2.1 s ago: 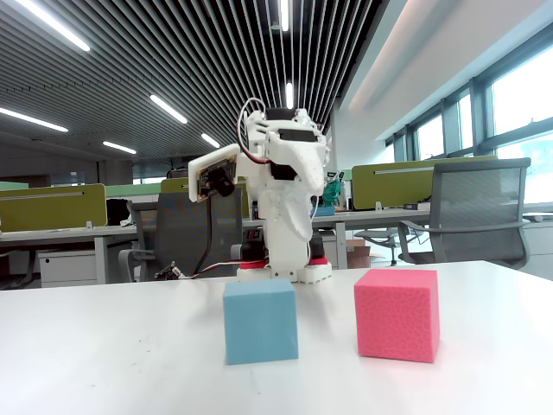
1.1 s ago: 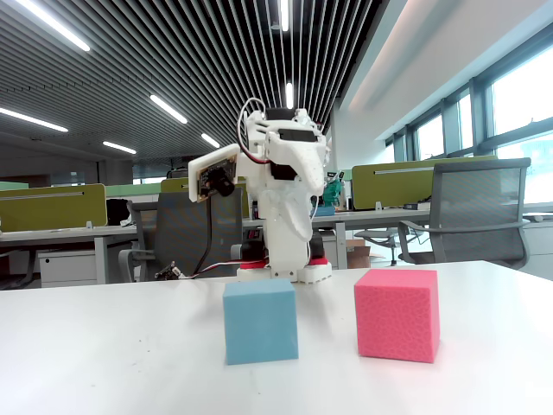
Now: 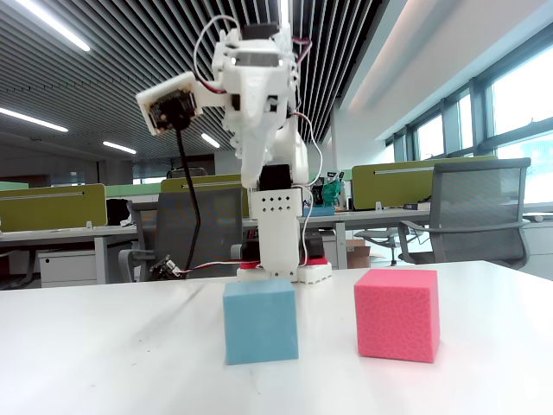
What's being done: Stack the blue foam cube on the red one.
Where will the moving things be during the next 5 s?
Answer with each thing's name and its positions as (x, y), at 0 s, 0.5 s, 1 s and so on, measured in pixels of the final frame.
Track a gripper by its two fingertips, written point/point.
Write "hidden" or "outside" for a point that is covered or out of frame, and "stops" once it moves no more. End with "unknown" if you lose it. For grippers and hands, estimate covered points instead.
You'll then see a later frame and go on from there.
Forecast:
blue foam cube: (260, 322) (260, 322) (260, 322) (259, 290) (258, 252) (342, 121) (392, 187) (392, 214) (391, 242) (391, 247) (391, 247)
white robot gripper: (249, 187)/(252, 188) (242, 225)/(247, 217) (254, 277)/(255, 274) (254, 260)/(256, 262) (250, 226)/(253, 230) (337, 83)/(315, 103) (397, 156)/(362, 172) (399, 181)/(362, 194) (401, 206)/(361, 217) (378, 152)/(345, 181) (321, 105)/(310, 147)

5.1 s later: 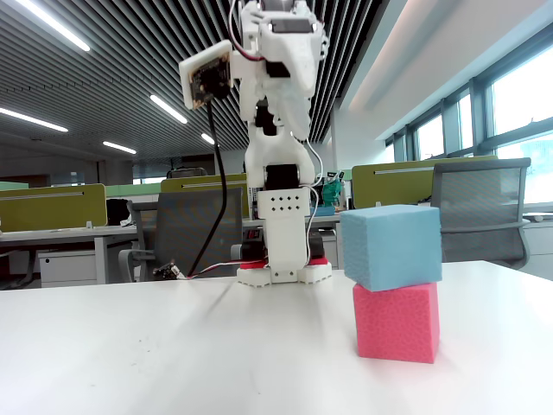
white robot gripper: (309, 95)/(303, 140) (322, 135)/(315, 175) (335, 175)/(327, 210) (345, 207)/(336, 239) stops

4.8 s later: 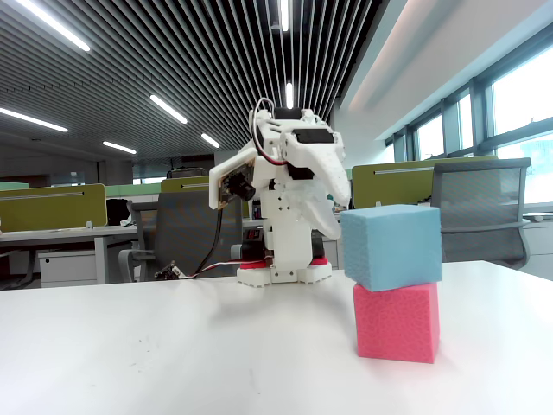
white robot gripper: (345, 205)/(336, 239) (346, 201)/(336, 239) (346, 201)/(336, 239) (346, 201)/(336, 239) (346, 201)/(336, 239) (346, 201)/(336, 239) (346, 201)/(336, 239) (347, 196)/(336, 239) stops

